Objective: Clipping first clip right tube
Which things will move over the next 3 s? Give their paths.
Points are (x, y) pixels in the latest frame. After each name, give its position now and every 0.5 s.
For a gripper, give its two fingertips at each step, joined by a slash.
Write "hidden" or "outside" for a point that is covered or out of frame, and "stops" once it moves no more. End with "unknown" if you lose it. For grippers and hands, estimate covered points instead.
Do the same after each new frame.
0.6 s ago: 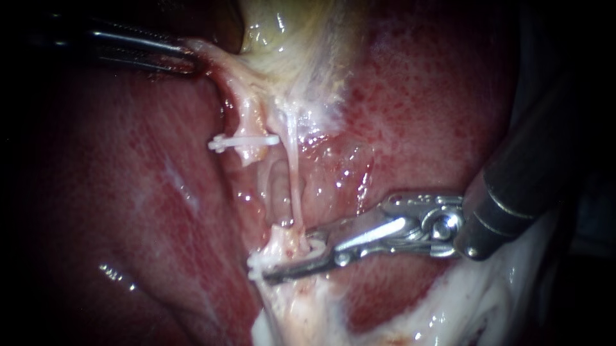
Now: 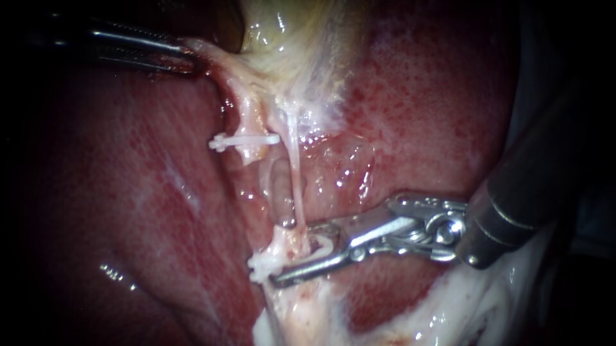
white surgical clip: (300, 252) (291, 249) (285, 247) (290, 251) (297, 262) (293, 262) (287, 259)
thin pale tissue tube: (296, 179) (289, 179) (284, 180) (287, 184) (292, 189) stops
left gripper: (197, 53)/(198, 69) (190, 50)/(190, 66) (184, 48)/(183, 63) stops
right gripper: (271, 282)/(265, 237) (263, 278)/(253, 235) (258, 276)/(245, 234) (264, 280)/(249, 239) (272, 289)/(255, 252) (262, 286)/(250, 260) (248, 279)/(244, 266)

